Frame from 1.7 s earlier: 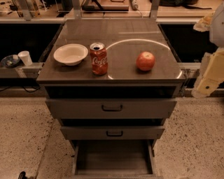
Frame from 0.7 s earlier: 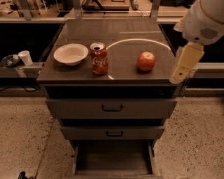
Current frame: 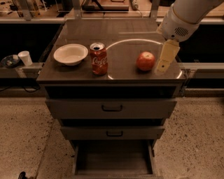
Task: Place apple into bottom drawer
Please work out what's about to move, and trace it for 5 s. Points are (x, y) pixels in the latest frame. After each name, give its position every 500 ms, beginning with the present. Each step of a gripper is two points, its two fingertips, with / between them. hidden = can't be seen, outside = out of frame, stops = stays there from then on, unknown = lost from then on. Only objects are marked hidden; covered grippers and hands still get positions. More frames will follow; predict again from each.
red apple: (146, 62) (146, 62) (145, 62) (144, 62) (143, 62) (139, 61) (138, 60) (140, 62) (141, 62) (140, 61) (139, 66)
robot gripper: (158, 73)/(157, 31) (152, 77)/(149, 40) (149, 76)/(146, 46) (148, 72)/(146, 50) (147, 69)/(146, 55) (142, 67)/(142, 53) (141, 66)/(141, 52) (143, 74)/(144, 42) (140, 72)/(140, 48) (137, 69)/(137, 55) (137, 75)/(136, 57)

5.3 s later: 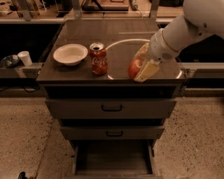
red apple: (138, 70) (138, 95) (136, 105) (136, 112) (144, 120) (139, 137) (134, 154) (137, 154) (134, 152) (127, 152) (126, 153)
robot gripper: (138, 80)/(135, 59) (138, 106)/(134, 83) (136, 116)/(133, 94) (135, 123)/(134, 102) (141, 130)/(143, 110) (137, 147)/(137, 127) (133, 164)/(132, 144) (136, 163)/(134, 144) (133, 161)/(132, 143) (125, 160)/(127, 144) (124, 160)/(126, 144)

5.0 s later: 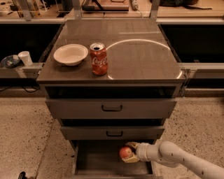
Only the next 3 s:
red apple: (126, 153) (124, 154) (120, 157) (119, 156) (119, 155) (119, 154) (117, 155)
robot gripper: (124, 160)/(126, 144) (121, 161)/(124, 146) (119, 163)/(121, 149) (118, 162)/(120, 148) (117, 162)/(120, 148) (118, 162)/(122, 145) (119, 169)/(125, 141)

